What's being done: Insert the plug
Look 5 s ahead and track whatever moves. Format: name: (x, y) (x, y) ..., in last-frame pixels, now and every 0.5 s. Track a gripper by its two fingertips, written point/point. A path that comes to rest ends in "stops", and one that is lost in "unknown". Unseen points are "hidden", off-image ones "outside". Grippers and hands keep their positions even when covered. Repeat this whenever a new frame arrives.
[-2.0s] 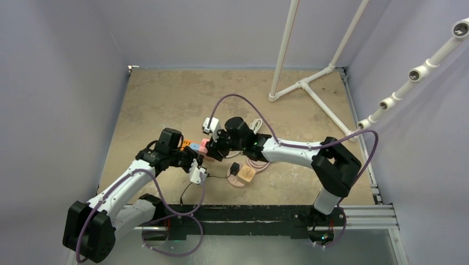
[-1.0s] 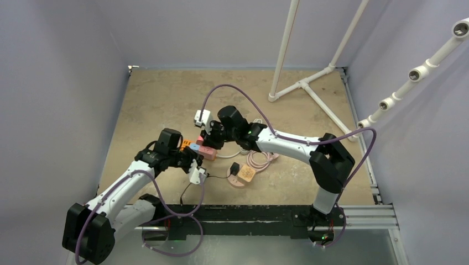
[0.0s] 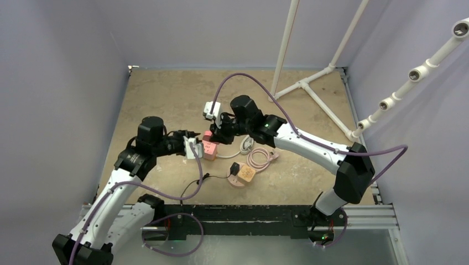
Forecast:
pink plug adapter: (208, 136) (208, 139) (208, 143) (210, 146) (210, 145) (210, 143) (211, 142) (212, 142) (211, 141) stops
robot's left gripper: (201, 135)/(202, 140) (207, 144)/(207, 144) (207, 146)/(206, 152) (208, 145)/(207, 148) (209, 139)/(208, 142) (207, 142)/(207, 145) (207, 141)/(207, 144) stops
robot's right gripper: (209, 139)/(210, 136) (208, 147)/(208, 145) (206, 150)/(206, 147) (214, 161)/(216, 145) (214, 158)/(215, 139) (214, 159)/(214, 139) (210, 161)/(209, 142) (210, 164)/(209, 146) (216, 164)/(216, 145) (210, 148)/(213, 129) (209, 146)/(212, 130)

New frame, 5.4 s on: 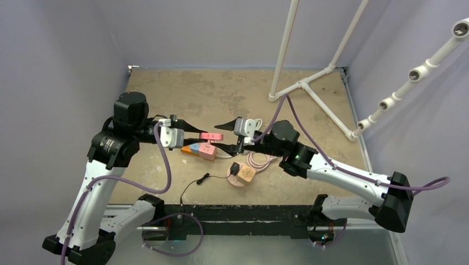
robot's right gripper: (211, 143)/(214, 128) (213, 141)/(218, 125) (213, 143)/(217, 124) (209, 139)/(210, 136) (209, 143)/(210, 139) (205, 151)/(205, 139) (205, 150)/(207, 131) (205, 139)/(207, 126) (204, 142)/(204, 136) stops

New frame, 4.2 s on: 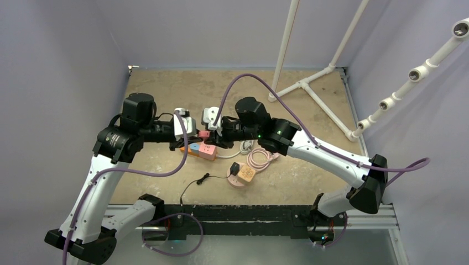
robot's left gripper: (203, 135)/(203, 138) (203, 135)/(203, 138) (202, 136)/(203, 139) (202, 136)/(203, 139) (197, 123)/(202, 149) (193, 137)/(197, 161) (201, 153)/(200, 163) (202, 153)/(202, 155) (197, 148)/(197, 153) (199, 152)/(199, 154) (200, 151)/(200, 153)

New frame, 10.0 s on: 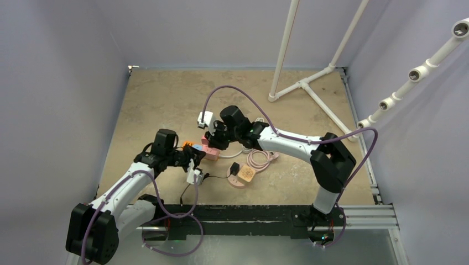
pink plug adapter: (205, 140) (205, 140) (205, 141) (205, 141) (205, 141) (205, 141) (207, 140) (211, 140) (213, 142) (212, 144) (214, 137)
robot's left gripper: (206, 155)/(206, 155) (206, 155)/(206, 155) (206, 155)/(206, 155) (206, 155)/(206, 155) (206, 155)/(206, 155) (206, 155)/(206, 155) (205, 155)/(205, 155) (205, 141)/(205, 154) (212, 143)/(213, 154) (212, 150)/(212, 153) (206, 144)/(207, 156)

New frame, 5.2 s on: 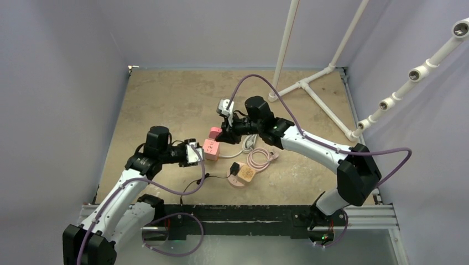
pink plug adapter: (215, 133) (213, 135) (210, 134) (208, 136) (207, 137) (207, 138) stops
robot's right gripper: (215, 139)/(216, 137) (213, 142)/(214, 139) (211, 139)/(211, 136) (209, 142)/(209, 140) (208, 143)/(209, 141) (209, 144)/(210, 142) (209, 145)/(210, 143) stops

